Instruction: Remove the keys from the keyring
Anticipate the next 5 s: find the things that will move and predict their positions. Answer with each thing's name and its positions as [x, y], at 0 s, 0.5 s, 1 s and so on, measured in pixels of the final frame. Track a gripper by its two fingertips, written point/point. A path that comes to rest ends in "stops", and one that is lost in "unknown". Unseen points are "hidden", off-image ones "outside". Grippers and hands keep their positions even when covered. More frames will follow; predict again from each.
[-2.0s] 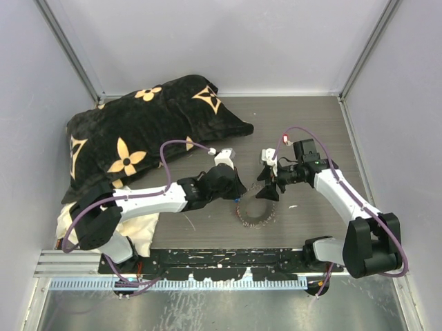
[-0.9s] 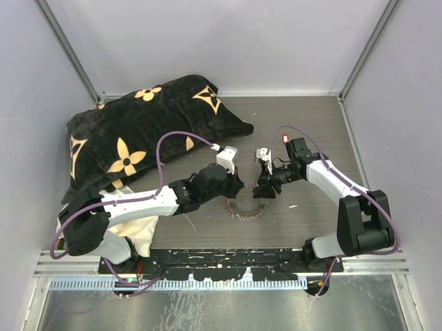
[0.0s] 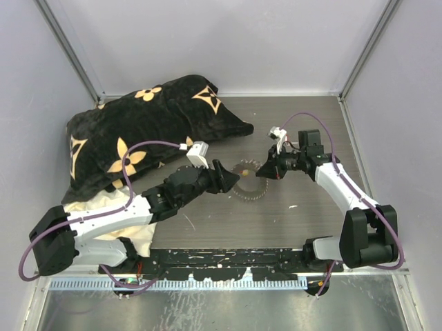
round metal keyring disc: [249, 180] [246, 172] [242, 171] [241, 171] [242, 172] [237, 172] [225, 172] [218, 182] [225, 192] [229, 190] [231, 189]
key with yellow tag: [245, 172] [246, 165] [243, 164] [245, 164] [245, 165] [243, 167] [236, 173] hidden [249, 209] [249, 204] [252, 202]
key with red tag: [237, 170] [237, 167] [235, 166] [236, 165] [238, 165] [235, 168] [229, 174] [222, 191] [235, 215] [242, 206] [242, 206]
robot's left gripper: [226, 175]/[238, 176] [242, 181]/[258, 196] [250, 168]/[262, 190] [246, 170]/[250, 185] [246, 171]/[246, 172] [242, 172]/[243, 174] [229, 167]/[230, 169] [222, 179]/[223, 181] [230, 191]/[231, 192] [235, 190]/[236, 191] [237, 187]/[238, 188]
robot's right gripper: [257, 173]/[257, 172] [255, 165]/[256, 166] [253, 167]/[254, 167] [253, 166]/[253, 167] [253, 166]/[254, 167] [251, 162]/[255, 170] [255, 162]/[259, 165] [257, 179]/[262, 161] [253, 196]/[253, 174] [244, 196]/[243, 180] [241, 190]/[241, 189]

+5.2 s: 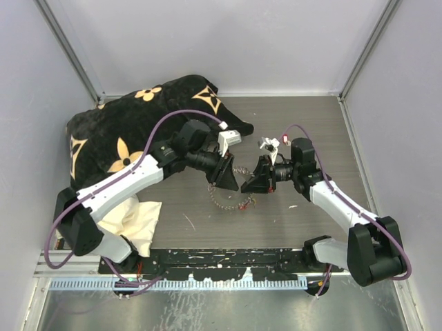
round metal keyring disc: [231, 188] [233, 185] [234, 183] [232, 178] [228, 169] [229, 165] [232, 166] [233, 172] [231, 177] [233, 179] [235, 179]
key with yellow tag: [253, 201] [254, 199] [256, 200] [252, 195] [244, 188] [244, 184] [248, 185] [248, 192] [246, 197] [246, 201] [247, 203]
key with red tag: [242, 206] [243, 209] [246, 209] [242, 204] [233, 195] [231, 190] [235, 188] [236, 193] [231, 199] [232, 200] [237, 199]
robot's left gripper: [236, 185]/[239, 188] [226, 181]/[235, 192] [232, 176]/[233, 177] [225, 180]/[227, 181] [222, 162]/[223, 164] [229, 157]/[230, 159] [232, 161]/[233, 163] [232, 166]/[232, 169] [229, 172]/[229, 175] stops
robot's right gripper: [241, 189]/[241, 188] [243, 185]/[242, 183] [244, 184]/[244, 183] [252, 180]/[254, 163] [257, 197]/[257, 173] [251, 187]/[252, 175] [249, 188]/[249, 176] [250, 192]/[249, 185] [251, 193]/[250, 189] [250, 195]/[249, 190] [249, 198]/[247, 193]

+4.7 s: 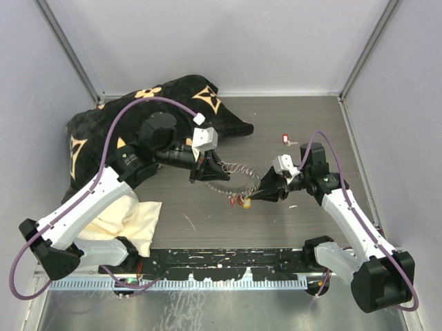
round metal keyring disc: [233, 179] [234, 179] [232, 179] [229, 176] [229, 175] [229, 176] [227, 177] stops
key with yellow tag: [247, 203] [247, 202] [246, 200] [246, 195] [247, 192] [247, 191] [246, 192] [245, 192] [244, 194] [242, 196] [244, 198]
key with red tag: [232, 201] [236, 199] [232, 200] [232, 196] [236, 192] [232, 196] [229, 197] [226, 198] [229, 198] stops
robot's left gripper: [230, 174]/[230, 176] [232, 173]/[232, 175] [228, 174]/[229, 176] [227, 170]/[228, 172] [226, 169]/[227, 171] [225, 171]/[226, 172] [225, 172]/[226, 174] stops
robot's right gripper: [249, 197]/[248, 191] [248, 198]/[247, 194] [248, 195]/[248, 194] [250, 190]/[250, 189] [252, 187]/[252, 186] [251, 189]/[251, 184] [248, 188]/[248, 186] [250, 188]/[250, 188] [251, 190]/[251, 187] [250, 193]/[250, 184] [247, 195]/[247, 189]

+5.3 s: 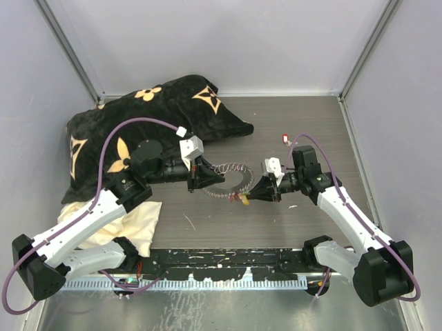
round metal keyring disc: [229, 181] [227, 181] [226, 179] [226, 176] [226, 174] [227, 173] [227, 172] [228, 171] [225, 173] stops
key with yellow tag: [244, 199] [240, 201] [242, 198] [240, 193] [238, 188] [239, 188] [240, 187] [239, 186] [242, 183] stops
key with green tag: [245, 195] [245, 195] [247, 191] [245, 190] [243, 188] [243, 187] [244, 186] [243, 186] [246, 183] stops
robot's right gripper: [247, 197]/[246, 196] [249, 196]/[248, 195] [250, 193]/[250, 192] [248, 194]/[248, 193] [246, 191]/[246, 189] [244, 191]/[244, 187] [243, 190]/[243, 186] [242, 187]/[242, 186] [246, 185]/[246, 184] [247, 193]/[247, 192] [246, 192]/[246, 190]

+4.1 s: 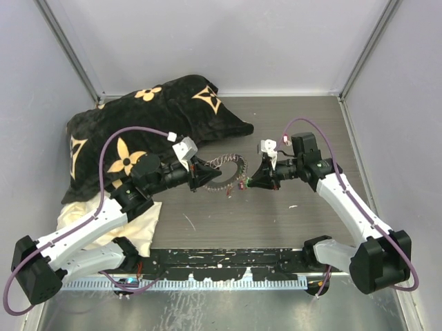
round metal keyring disc: [224, 173] [224, 175] [225, 176] [225, 178] [225, 178] [226, 179] [225, 178] [225, 177] [224, 176] [225, 179] [231, 183]
key with yellow tag: [243, 182] [243, 184] [244, 186] [244, 188] [242, 190] [241, 192] [240, 192] [240, 191] [240, 190] [243, 192] [254, 192]
key with red tag: [229, 192] [231, 193] [233, 195] [235, 197] [234, 197] [233, 197] [233, 196] [233, 196] [233, 195] [234, 199] [244, 200]
key with green tag: [247, 182] [248, 183] [248, 184] [249, 185] [246, 189] [244, 193] [244, 192] [245, 189] [246, 186] hidden hidden
robot's left gripper: [219, 168]/[220, 170] [222, 173]/[223, 175] [222, 172]/[223, 174] [220, 174]/[221, 175] [220, 174]/[221, 176] [220, 174]/[221, 176] [221, 174]/[222, 175] [221, 172]/[222, 174] [219, 170]/[220, 172] [215, 172]/[216, 173] [224, 176]/[225, 177]
robot's right gripper: [248, 184]/[248, 183] [247, 193]/[247, 192] [246, 192]/[246, 190] [248, 189]/[248, 188] [246, 191]/[246, 189] [245, 191]/[244, 189] [243, 194]/[243, 190] [242, 194]/[242, 191] [243, 191]/[243, 190] [246, 189]/[246, 188] [260, 185]/[260, 184]

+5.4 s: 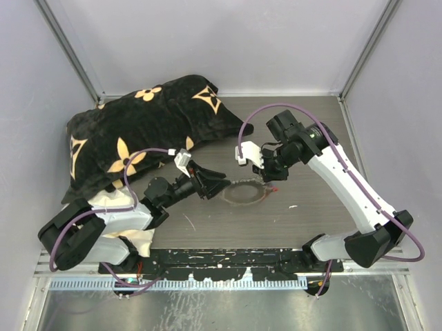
round metal keyring disc: [244, 192] [241, 190] [264, 186] [260, 193] [257, 196] [256, 199] [254, 201] [250, 202] [250, 205] [256, 204] [257, 202]
key with yellow tag: [268, 188] [250, 188] [266, 183] hidden hidden hidden hidden hidden hidden hidden hidden
key with red tag: [274, 189] [262, 198] [282, 183] hidden hidden hidden hidden hidden hidden hidden hidden
robot's left gripper: [225, 174]/[229, 180] [213, 172]/[217, 180] [223, 163]/[228, 172] [239, 158]/[244, 164] [247, 169]/[251, 182] [252, 177]/[252, 190] [252, 181]/[251, 194] [252, 181]/[252, 190] [254, 185]/[253, 189] [253, 187]/[253, 188] [252, 185]/[252, 186]

